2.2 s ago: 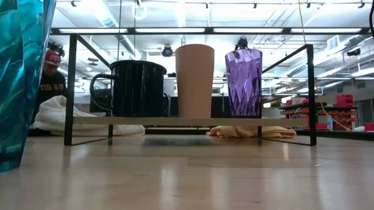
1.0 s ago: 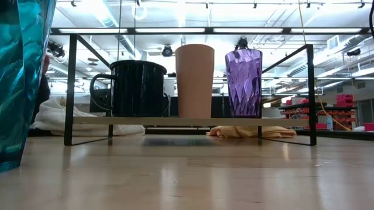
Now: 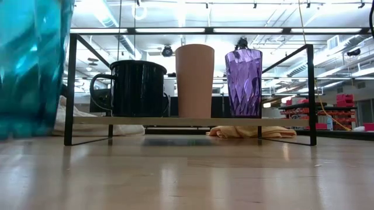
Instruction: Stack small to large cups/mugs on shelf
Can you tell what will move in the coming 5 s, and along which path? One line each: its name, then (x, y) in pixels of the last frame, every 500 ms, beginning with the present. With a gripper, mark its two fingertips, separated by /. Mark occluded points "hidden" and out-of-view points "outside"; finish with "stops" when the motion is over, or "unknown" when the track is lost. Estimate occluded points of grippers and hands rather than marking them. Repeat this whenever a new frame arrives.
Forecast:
teal faceted tumbler: (29, 50) (112, 1) (198, 0) (244, 0) (251, 0) (248, 0) (244, 0) (240, 0) (237, 0) (234, 0) (229, 0)
robot's left gripper: (92, 3)/(92, 2) outside outside outside outside outside outside outside stops
robot's right gripper: outside outside outside outside outside outside outside outside outside/(260, 1) outside/(247, 1) outside/(247, 1)

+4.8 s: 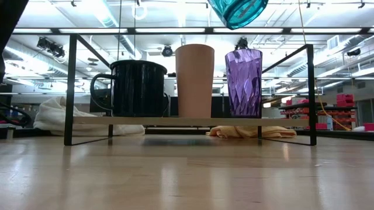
teal faceted tumbler: (231, 0) (225, 0) (220, 0) (217, 0) (216, 0) (216, 0) (214, 0) (213, 0) (225, 0) (251, 7) (267, 19)
robot's right gripper: outside/(247, 1) outside/(247, 2) outside/(240, 8) outside/(240, 9) outside/(239, 9) outside/(239, 9) outside/(240, 8) outside/(239, 9) outside outside outside

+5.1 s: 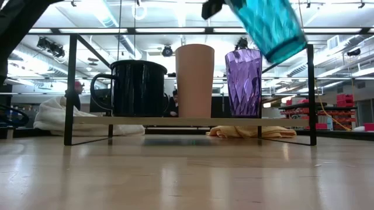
teal faceted tumbler: (269, 22) (248, 44) (244, 52) (241, 60) (238, 65) (238, 68) (239, 70) stops
robot's left gripper: (253, 6)/(254, 6) (245, 33)/(246, 33) (239, 38)/(239, 38) (240, 45)/(240, 45) (240, 45)/(240, 45) (239, 46)/(239, 45) (240, 52)/(241, 52) (237, 55)/(238, 54) stops

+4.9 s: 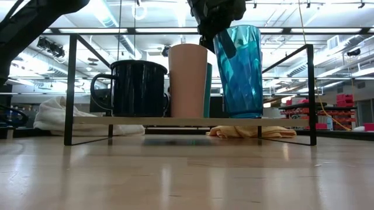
robot's left gripper: (235, 56)/(239, 52) (235, 56)/(239, 51) (233, 47)/(238, 42) (231, 19)/(235, 12) outside outside outside outside outside outside outside

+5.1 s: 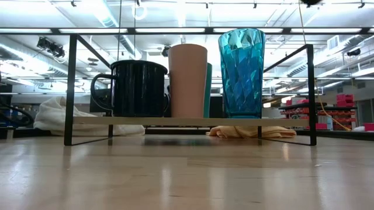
robot's right gripper: outside outside outside (295, 7)/(295, 7) (298, 7)/(298, 7) outside (295, 13)/(295, 13) (295, 20)/(295, 20) (298, 1)/(296, 3) outside outside

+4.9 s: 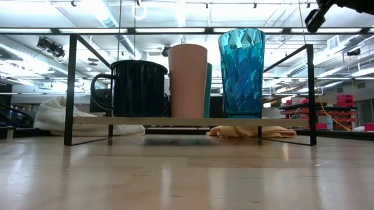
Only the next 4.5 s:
robot's left gripper: outside outside outside outside (98, 12)/(98, 12) (103, 34)/(103, 34) (108, 30)/(108, 30) (112, 32)/(112, 32) stops
robot's right gripper: outside outside outside outside outside outside outside outside outside (290, 17)/(289, 19)

